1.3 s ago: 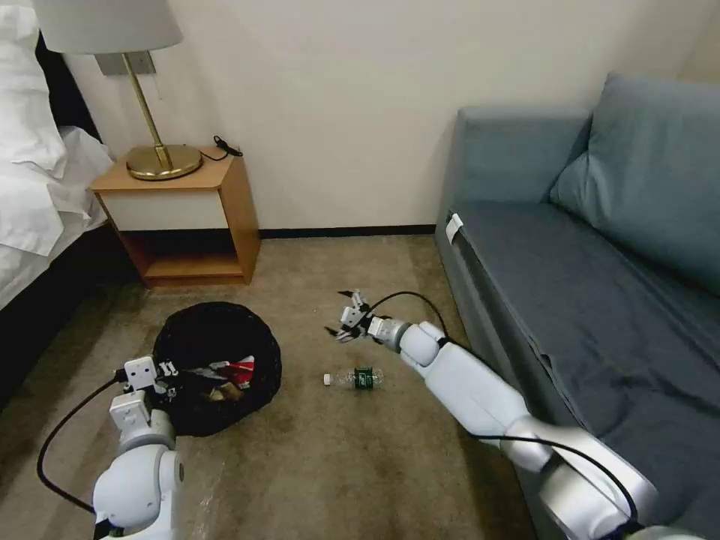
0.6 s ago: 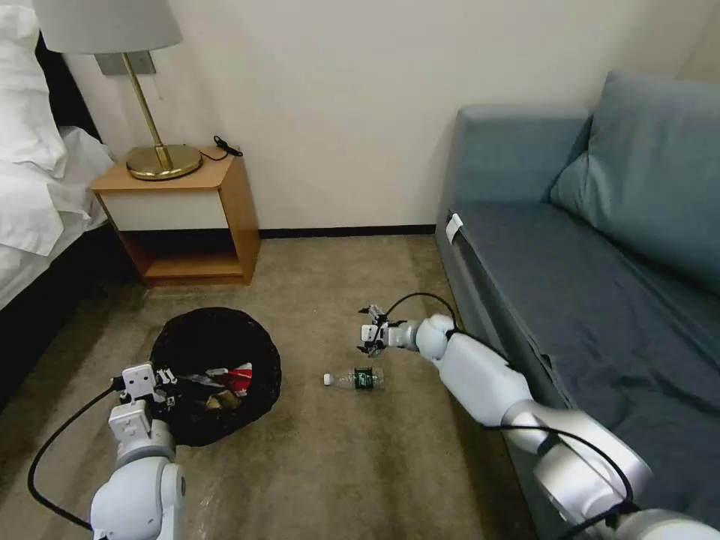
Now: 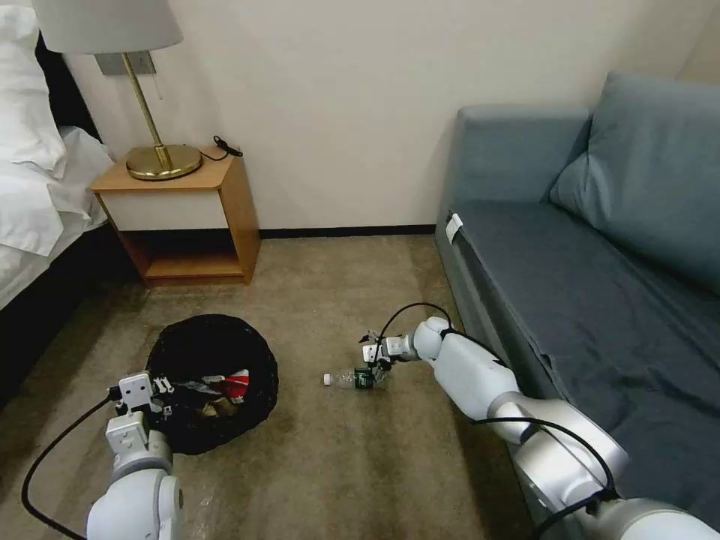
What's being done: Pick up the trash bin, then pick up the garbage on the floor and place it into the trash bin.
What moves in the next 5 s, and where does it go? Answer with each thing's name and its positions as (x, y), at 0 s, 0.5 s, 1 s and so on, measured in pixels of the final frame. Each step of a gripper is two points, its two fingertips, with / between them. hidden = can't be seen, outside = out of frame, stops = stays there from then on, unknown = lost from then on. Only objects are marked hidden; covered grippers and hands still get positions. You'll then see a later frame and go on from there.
trash bin with black liner: (212, 384) (207, 385) (203, 387) (200, 387) (207, 384) (214, 380) (216, 379) (218, 377) (218, 377) (217, 374) (213, 359)
clear plastic bottle with green label: (354, 379) (355, 382) (356, 384) (356, 377) (352, 333) (348, 289) (283, 313) (219, 337) (213, 364) (205, 388) (199, 385)
robot's left gripper: (151, 369)/(154, 368) (140, 374)/(143, 373) (135, 377)/(138, 376) (135, 373)/(138, 372) (135, 376)/(138, 375) (152, 368)/(154, 368) (165, 362)/(167, 362) (161, 363)/(163, 362) (158, 364)/(160, 364) stops
robot's right gripper: (362, 343)/(367, 378) (364, 360)/(364, 394) (367, 367)/(364, 400) (366, 381)/(363, 401) (359, 390)/(357, 401) (352, 304)/(343, 311) (288, 272)/(275, 281) (222, 345)/(209, 358) (219, 362)/(200, 387) (227, 345)/(194, 390) (332, 240)/(288, 263)

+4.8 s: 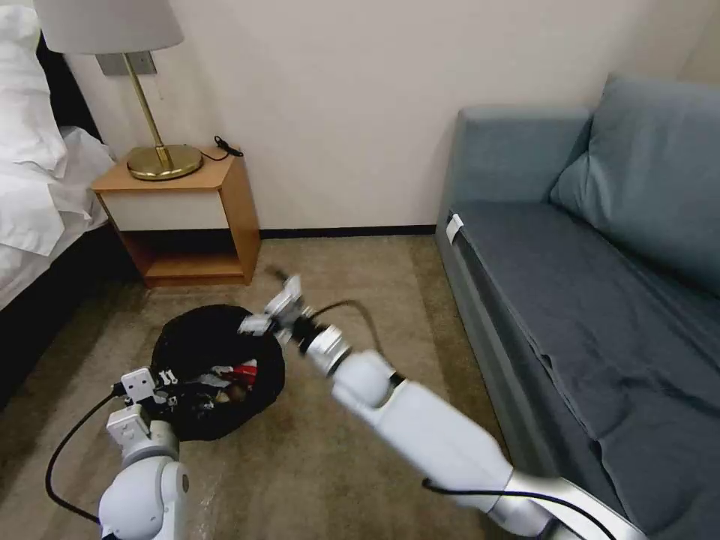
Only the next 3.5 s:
trash bin with black liner: (217, 372) (210, 357) (204, 354) (198, 350) (193, 350) stops
robot's left gripper: (159, 363)/(161, 362) (153, 354)/(154, 353) (151, 362)/(152, 361) (151, 359)/(154, 354) (127, 361)/(147, 335) (119, 315)/(172, 308) (174, 332)/(218, 332) (188, 349)/(229, 348)
robot's right gripper: (268, 270)/(229, 304) (377, 253)/(334, 272) (425, 274)/(381, 289) (426, 288)/(383, 304) (425, 294)/(381, 311) (466, 295)/(419, 300) (483, 302)/(435, 304) (490, 300)/(441, 302)

